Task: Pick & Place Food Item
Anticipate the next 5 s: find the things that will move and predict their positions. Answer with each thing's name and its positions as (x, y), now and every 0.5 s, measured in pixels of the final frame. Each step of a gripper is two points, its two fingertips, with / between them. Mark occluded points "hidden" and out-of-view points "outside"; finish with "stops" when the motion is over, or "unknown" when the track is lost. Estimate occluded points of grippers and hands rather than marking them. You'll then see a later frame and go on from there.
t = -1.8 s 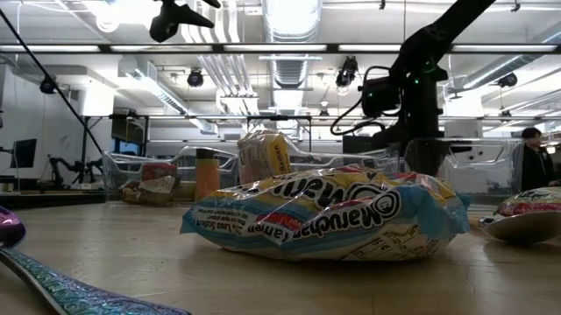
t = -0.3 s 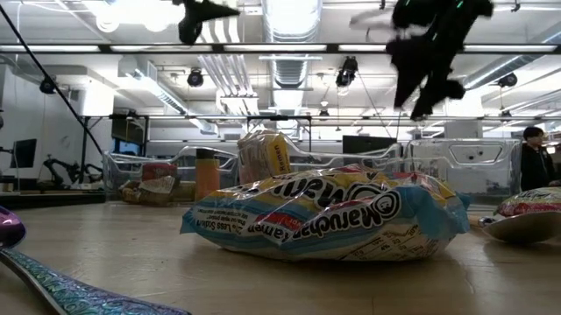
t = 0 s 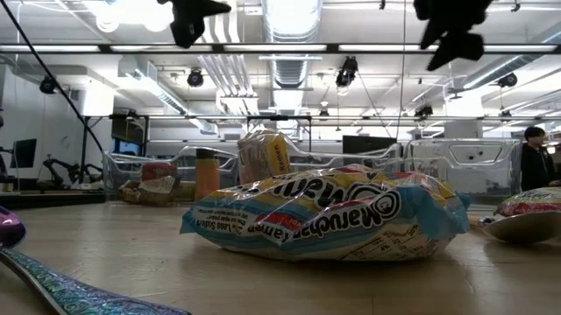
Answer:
red and green ramen packet: (542, 207) (542, 207) (542, 207) (542, 207) (535, 205) (531, 204) (529, 193) (472, 121) (386, 82) (355, 113) (348, 153)
wooden-handled metal spoon: (510, 225) (510, 225) (510, 225) (510, 225) (510, 225) (510, 225) (510, 225) (495, 223) stops
robot's left gripper: (229, 9)/outside (209, 27)/outside (210, 23)/outside (209, 22)/outside (209, 22)/outside (209, 22)/outside (208, 22)/outside (208, 22)/outside (209, 22)/outside (222, 28)/(223, 1) (229, 18)/outside
robot's right gripper: (419, 52)/(426, 71) (512, 37)/(503, 64) outside outside outside outside outside (509, 73)/(509, 73) (400, 32)/(400, 32) (360, 82)/(360, 82) (356, 121)/(356, 121)

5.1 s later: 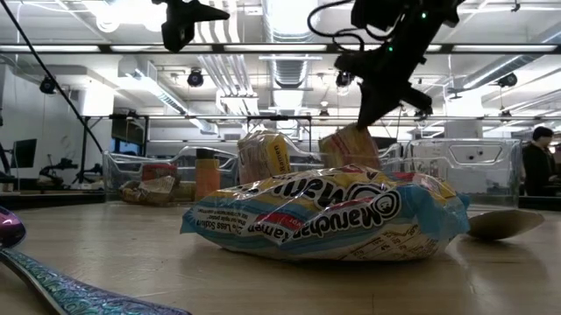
red and green ramen packet: (350, 159) (353, 174) (353, 174) (353, 175) (353, 176) hidden hidden hidden hidden hidden hidden
yellow ramen packet: (266, 168) (266, 168) (266, 168) (266, 168) (266, 168) (266, 168) (266, 169) (266, 170) (274, 176) stops
robot's right gripper: (359, 128)/(359, 128) (371, 146)/(371, 146) (371, 146)/(371, 146) (371, 146)/(371, 146) (365, 144)/(374, 146) (352, 121)/(367, 125) (371, 76)/(376, 84) (424, 24)/(421, 49) (447, 78)/(469, 96) (440, 160)/(477, 166) (430, 204)/(476, 207)

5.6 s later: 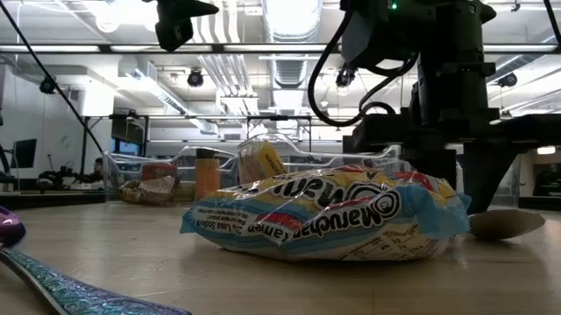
wooden-handled metal spoon: (491, 223) (505, 225) (500, 149) (470, 58) (447, 77) (435, 125) (427, 158) hidden hidden hidden hidden
robot's left gripper: (217, 11)/outside (217, 12)/outside (217, 13)/outside (218, 14)/outside (219, 16)/outside (221, 21)/outside (221, 23)/outside stops
robot's right gripper: (449, 233)/(470, 232) (457, 227)/(463, 227) (440, 158)/(446, 159) (426, 69)/(430, 71) (420, 77)/(424, 79) (410, 126)/(413, 126) (399, 157)/(402, 157) (401, 175)/(404, 176) (401, 182)/(405, 183) stops

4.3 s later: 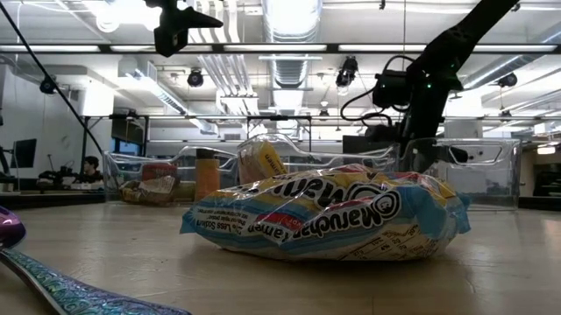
blue ramen packet: (326, 214) (326, 214) (326, 214) (326, 214) (326, 214) (326, 214) (326, 214) (327, 213) (325, 208) (327, 190) (342, 118)
robot's left gripper: (222, 25)/outside (222, 26)/(224, 0) (222, 26)/(224, 0) (222, 26)/(224, 0) (208, 42)/(213, 15) (206, 46)/(207, 27) (201, 19)/outside (198, 10)/outside stops
robot's right gripper: (400, 188)/(403, 188) (399, 187)/(403, 188) (388, 173)/(408, 180) (386, 118)/(404, 131) (411, 44)/(419, 77) (441, 59)/(436, 102) (397, 129)/(401, 159) (414, 181)/(418, 210) (409, 192)/(411, 217) (405, 201)/(405, 201) (379, 81)/(379, 81)

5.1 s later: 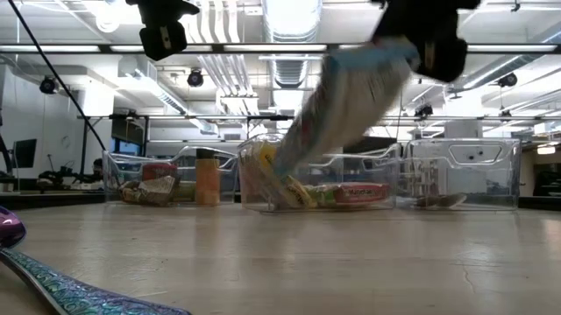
blue ramen packet: (345, 103) (325, 57) (327, 108) (330, 157) (327, 169) stops
robot's left gripper: (196, 12)/outside (200, 16)/outside (242, 1)/outside (241, 14)/(242, 0) (238, 21)/(240, 7) (238, 22)/(239, 9) (232, 22)/(233, 7) (213, 7)/outside (168, 77)/(151, 51) (113, 133)/(26, 98) (67, 205)/outside
robot's right gripper: (372, 54)/(372, 54) (346, 25)/(346, 25) (339, 82)/(339, 82) (335, 130)/(335, 130) (333, 161)/(333, 161) (334, 159)/(334, 159) (338, 138)/(340, 140) (340, 82)/(349, 97) (355, 49)/(363, 67) (360, 35)/(368, 55) (363, 28)/(370, 49)

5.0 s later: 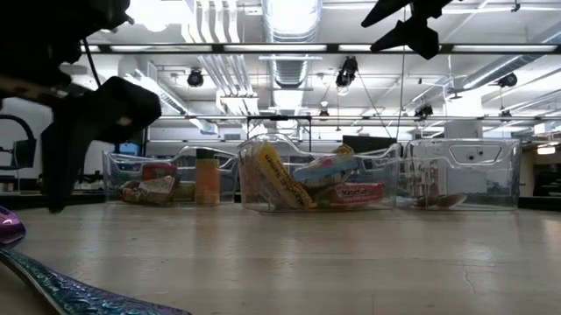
iridescent spoon: (42, 271) (42, 271) (45, 271) (82, 235) (175, 103) (232, 71) (259, 55) (259, 53) (261, 50) (265, 47) (273, 49)
robot's left gripper: (67, 205)/outside (84, 237)/outside (20, 289)/outside (6, 262)/(1, 263) (179, 106)/(178, 105) (276, 53)/(276, 52) (278, 57)/(279, 56) (280, 52)/(280, 51) (281, 49)/(281, 48) (282, 46)/(282, 45) (281, 49)/(284, 40)
robot's right gripper: (363, 28)/(370, 49) (364, 22)/(371, 46) (364, 21)/(371, 44) (369, 8)/(374, 34) outside/(388, 3) outside/(390, 10) (330, 11)/(346, 33) (302, 28)/(316, 49) (300, 34)/(314, 54) (302, 43)/(303, 44) (303, 42)/(303, 42)

